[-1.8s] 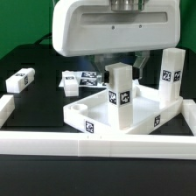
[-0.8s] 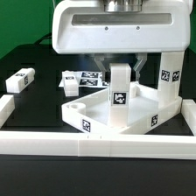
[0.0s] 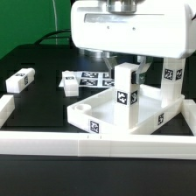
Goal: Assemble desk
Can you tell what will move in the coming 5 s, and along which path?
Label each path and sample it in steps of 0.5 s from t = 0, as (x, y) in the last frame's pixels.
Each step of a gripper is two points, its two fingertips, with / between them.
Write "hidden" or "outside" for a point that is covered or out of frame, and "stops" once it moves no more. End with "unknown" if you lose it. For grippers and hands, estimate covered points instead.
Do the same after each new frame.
white desk top: (126, 109) (126, 109) (126, 109) (126, 109) (126, 109) (126, 109) (124, 108) (122, 104) (122, 104) (122, 109) (122, 109)
white desk leg: (127, 96) (128, 96) (128, 96) (128, 96) (128, 96) (127, 96) (123, 96) (111, 95) (102, 94) stops
white desk leg: (173, 75) (173, 75) (173, 75) (173, 75) (173, 75) (173, 75) (173, 76) (176, 79) (177, 81) (172, 80) (172, 80)
gripper: (118, 79)/(133, 82) (118, 79)/(137, 83) (108, 78)/(145, 83) (104, 81)/(146, 81) (105, 82)/(143, 80) (105, 84)/(137, 78) (113, 82)/(128, 80) (102, 81)/(119, 79) (90, 79)/(114, 79) (84, 58)/(124, 58) (85, 57)/(125, 57)

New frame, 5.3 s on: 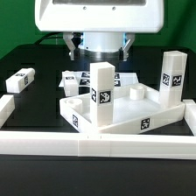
white desk top: (122, 109) (122, 109) (122, 109) (122, 109) (122, 109) (122, 109) (122, 109) (122, 109) (122, 109) (121, 109) (115, 107)
white desk leg: (102, 95) (102, 95) (102, 95) (102, 95) (102, 95) (102, 95) (102, 95) (104, 95) (106, 96) stops
white desk leg: (172, 80) (172, 80) (172, 80) (172, 80) (172, 80) (172, 80) (172, 80) (173, 80) (173, 79) (172, 79) (165, 77)
gripper: (78, 60)/(116, 61) (78, 62)/(114, 63) (81, 66)/(112, 69) (87, 67)/(111, 72) (87, 74)/(105, 81) (88, 82)/(107, 89) (85, 92)/(103, 101) (87, 96)/(100, 103) (94, 100)/(96, 100) (94, 100)/(95, 100) (85, 98)/(87, 99)

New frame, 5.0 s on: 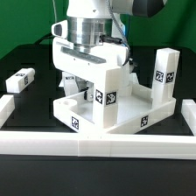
white desk top: (115, 107) (117, 107) (118, 105) (122, 103) (125, 100) (123, 98) (121, 96) (119, 94) (119, 98) (118, 101) (117, 104)
white desk leg: (107, 96) (123, 94) (140, 89) (154, 85) (165, 81) (165, 77) (165, 73) (165, 69) (161, 70) (157, 71) (153, 72)
white desk leg: (165, 77) (162, 72) (154, 67) (146, 63) (135, 62) hidden hidden hidden hidden hidden (77, 69)
white desk leg: (70, 84) (70, 84) (70, 84) (70, 84) (70, 84) (68, 84) (65, 84) (62, 84) stops
gripper: (85, 98)/(87, 99) (85, 98)/(88, 99) (85, 98)/(87, 99) (87, 99)/(90, 99) (90, 100)/(93, 100) (96, 100)/(98, 100) (94, 100)/(97, 100) (113, 104)/(114, 103) (111, 105)/(112, 104) (128, 114)/(128, 113) (126, 114)/(125, 113)

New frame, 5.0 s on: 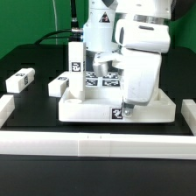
white desk top: (117, 104) (125, 109) (133, 115) (137, 118) stops
white desk leg: (153, 72) hidden hidden hidden (175, 81) stops
white desk leg: (77, 69) (83, 73) (88, 77) (92, 80) stops
gripper: (126, 114)/(125, 113) (139, 123)/(139, 122) (149, 132)/(148, 131) (152, 128)/(149, 122) (146, 110)/(141, 99) (130, 101)/(129, 92) (104, 98)/(118, 89) (99, 96)/(125, 91) (61, 81)/(99, 79) (53, 78)/(93, 78) (17, 78)/(55, 77)

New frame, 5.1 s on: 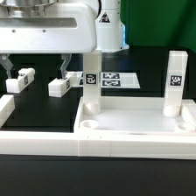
gripper: (18, 78)/(56, 77) (9, 74)/(44, 73) (12, 77)/(45, 76) (17, 77)/(46, 77) (22, 76)/(50, 75) (34, 77)/(59, 76) (38, 81)/(63, 80) (42, 83)/(66, 84) (44, 83)/(67, 84) (47, 87)/(67, 88) (53, 87)/(63, 88)

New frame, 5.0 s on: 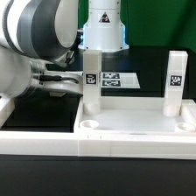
white desk leg: (62, 84) (58, 74) (54, 70) (47, 71) (38, 74) (26, 77) (39, 73) (51, 68) (66, 72) (83, 75) (100, 77)
gripper: (53, 87)/(63, 88) (46, 80)/(57, 78) (43, 71)/(55, 68) (37, 65)/(50, 62) (27, 70)/(41, 68) (14, 67)/(28, 66) (37, 51)/(54, 50) (38, 53)/(55, 52) (54, 51)/(73, 50) (77, 51)/(97, 50) (88, 55)/(107, 54)

